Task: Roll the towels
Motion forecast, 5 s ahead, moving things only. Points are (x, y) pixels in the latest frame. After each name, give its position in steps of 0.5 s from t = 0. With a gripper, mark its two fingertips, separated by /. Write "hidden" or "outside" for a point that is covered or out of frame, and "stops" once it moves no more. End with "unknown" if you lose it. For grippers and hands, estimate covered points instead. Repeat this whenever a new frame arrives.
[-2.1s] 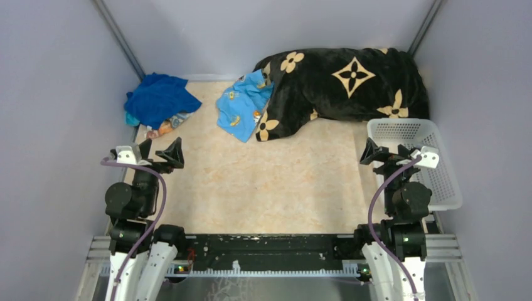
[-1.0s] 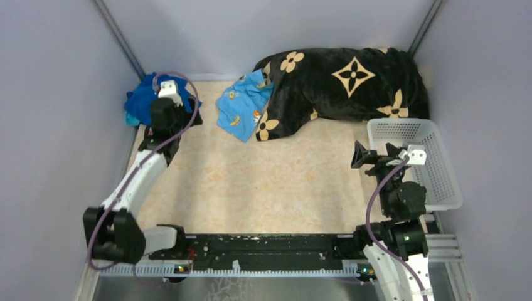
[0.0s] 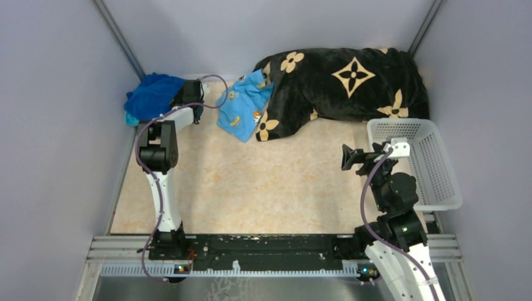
dark blue towel: (158, 98) (157, 98) (156, 97) (172, 85) (255, 94) (295, 141) (285, 197) (272, 201) (267, 201) stops
grey and orange printed towel: hidden hidden hidden (160, 113) (178, 120) (183, 120) stops
turquoise cloth: (133, 116) (133, 116) (133, 116) (133, 112) (189, 95) (199, 94) (199, 94) (199, 94) (199, 94) (198, 93) (193, 90)
robot's left gripper: (169, 104)/(181, 112) (168, 96)/(176, 101) (173, 103)/(173, 103) (196, 64)/(196, 64) (266, 43)/(266, 43) (293, 69)/(293, 69) (258, 139)/(258, 139) (197, 149)/(202, 148) (236, 139)/(250, 139) (256, 124)/(268, 122) (217, 90)/(230, 87)
robot's right gripper: (344, 143)/(373, 142) (341, 144)/(370, 143) (341, 145)/(370, 143) (344, 144)/(373, 143) (345, 145)/(374, 143) (343, 146)/(372, 143) (327, 147)/(352, 142) (299, 165)/(318, 159) stops

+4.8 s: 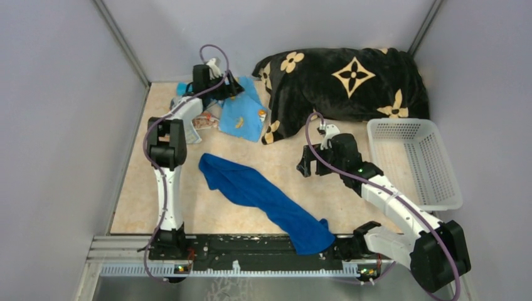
dark blue towel: (267, 201) (267, 201) (267, 201) (267, 201) (266, 200) (271, 185) (276, 172) stops
light blue cartoon towel: (243, 111) (234, 106) stops
grey and orange printed towel: (185, 120) (181, 118) (171, 109) (165, 103) stops
robot's left gripper: (231, 92)/(243, 89) (217, 122)/(230, 118) (195, 127)/(207, 120) (168, 113)/(178, 104) (195, 119)/(209, 113) (195, 145)/(210, 139) (214, 163)/(228, 160) (223, 161)/(234, 168) (224, 162)/(232, 170) (226, 165)/(231, 170) (226, 166)/(231, 173)
robot's right gripper: (297, 167)/(317, 162) (297, 167)/(316, 162) (297, 167)/(316, 162) (296, 176)/(315, 170) (285, 201)/(294, 195) (298, 171)/(298, 171) (299, 154)/(311, 151) (306, 162)/(322, 158) stops

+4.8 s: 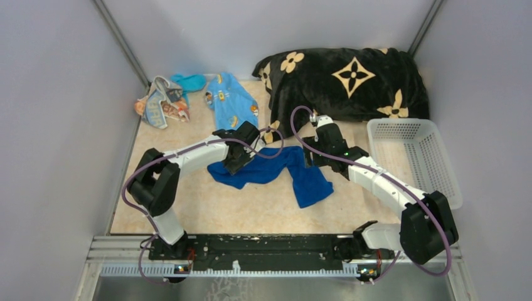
dark blue towel: (277, 173) (277, 173) (274, 173) (269, 172) (268, 172) (268, 159) (267, 147) (270, 167) (276, 179) (279, 169) (279, 170)
robot's left gripper: (226, 164)/(232, 171) (226, 169)/(229, 172) (209, 156)/(209, 156) (198, 152)/(198, 152) (199, 152)/(199, 152) (195, 150)/(195, 150) (168, 117)/(168, 117) (157, 134)/(157, 134) (200, 147)/(200, 147) (207, 131)/(207, 131) (205, 130)/(205, 130)
robot's right gripper: (306, 159)/(323, 156) (306, 159)/(323, 155) (311, 160)/(329, 158) (319, 176)/(335, 179) (320, 181)/(329, 183) (327, 180)/(328, 180) (354, 128)/(355, 128) (368, 140)/(368, 140) (352, 145)/(353, 145) (351, 134)/(352, 134) (351, 129)/(351, 129)

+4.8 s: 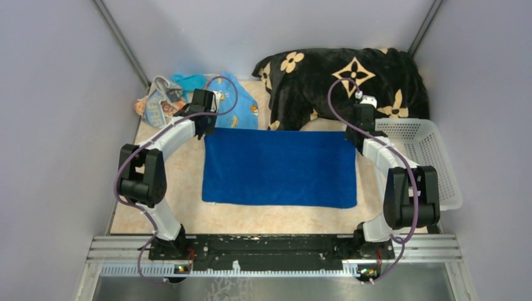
dark blue towel: (279, 168) (279, 172) (279, 176) (278, 179) (278, 181) (278, 182) (278, 182) (278, 182) (277, 178) (274, 165) (271, 160)
robot's left gripper: (206, 130)/(206, 130) (206, 133)/(206, 133) (201, 149)/(201, 149) (202, 170)/(202, 170) (201, 178)/(201, 178) (202, 185)/(202, 185) (199, 193)/(204, 189) (192, 184)/(201, 175) (209, 168)/(219, 162) (205, 154)/(213, 147) (195, 149)/(205, 140)
robot's right gripper: (352, 133)/(352, 133) (351, 135)/(352, 135) (355, 150)/(356, 150) (358, 173)/(359, 173) (358, 182)/(359, 182) (360, 185)/(360, 185) (354, 185)/(361, 193) (348, 173)/(359, 182) (334, 166)/(346, 173) (329, 149)/(340, 156) (330, 141)/(341, 147)

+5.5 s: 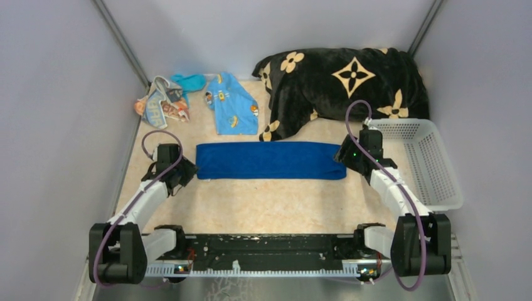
robot's left gripper: (192, 175)/(197, 168) (193, 172)/(196, 168) (195, 169)/(195, 169) (194, 169)/(194, 169) (194, 168)/(194, 168) (193, 167)/(193, 167) (193, 167)/(193, 167) (193, 167)/(193, 167) (193, 166)/(193, 166) (198, 171)/(198, 171) (201, 178)/(201, 178)
robot's right gripper: (335, 156)/(346, 162) (333, 161)/(344, 166) (336, 164)/(347, 169) (338, 165)/(346, 171) (337, 167)/(346, 173) (335, 161)/(341, 171) (340, 167)/(343, 176) (342, 168)/(343, 172) (351, 159)/(351, 160) (354, 168)/(354, 168) (353, 175)/(354, 176)

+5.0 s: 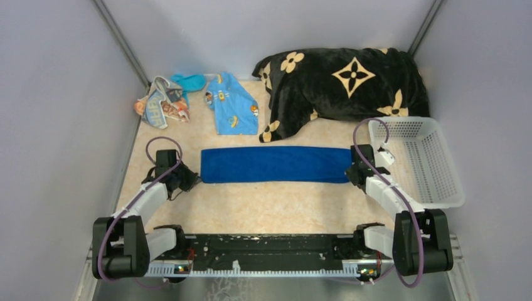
dark blue towel: (277, 165) (277, 165) (277, 165) (271, 165) (266, 165) (263, 165) (263, 164) (261, 165) (260, 165) (264, 165) (269, 165)
robot's left gripper: (201, 178)/(201, 178) (202, 178)/(204, 175) (196, 167)/(203, 159) (213, 168)/(220, 162) (199, 168)/(206, 162) (196, 168)/(203, 161) (197, 168)/(204, 160) (195, 170)/(205, 160) (185, 158)/(200, 149) (177, 156)/(195, 149) (176, 154)/(195, 148)
robot's right gripper: (353, 175)/(354, 176) (350, 172)/(354, 177) (346, 162)/(357, 171) (336, 158)/(350, 163) (323, 152)/(336, 156) (326, 144)/(337, 150) (317, 152)/(329, 156) (325, 167)/(338, 172) (329, 162)/(340, 164) (330, 166)/(335, 166) (336, 165)/(337, 165)

